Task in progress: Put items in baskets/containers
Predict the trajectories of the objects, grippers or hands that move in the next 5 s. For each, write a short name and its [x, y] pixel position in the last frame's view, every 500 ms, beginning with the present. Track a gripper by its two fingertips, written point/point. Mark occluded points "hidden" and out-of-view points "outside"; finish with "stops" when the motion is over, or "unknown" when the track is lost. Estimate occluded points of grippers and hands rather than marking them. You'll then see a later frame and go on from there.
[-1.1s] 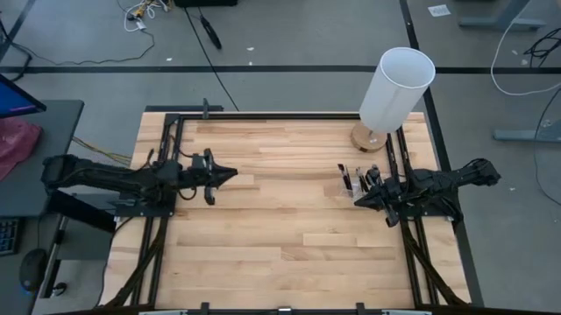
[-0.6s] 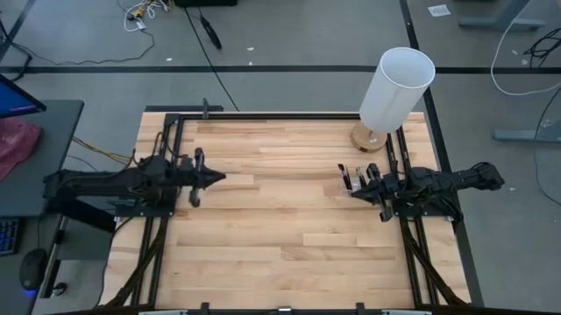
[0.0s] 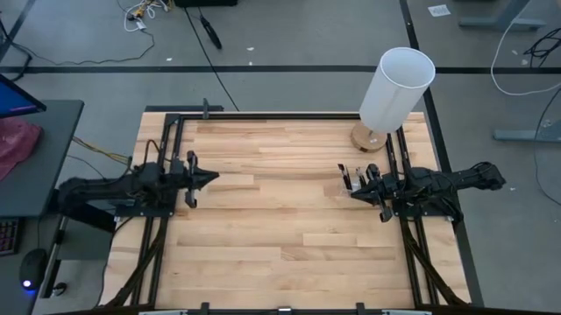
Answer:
robot's left gripper: [219, 174]/[219, 174] [220, 181]/[220, 181] [220, 181]/[220, 182] [216, 175]/[216, 176] [216, 170]/[216, 170] [219, 187]/[219, 188] stops

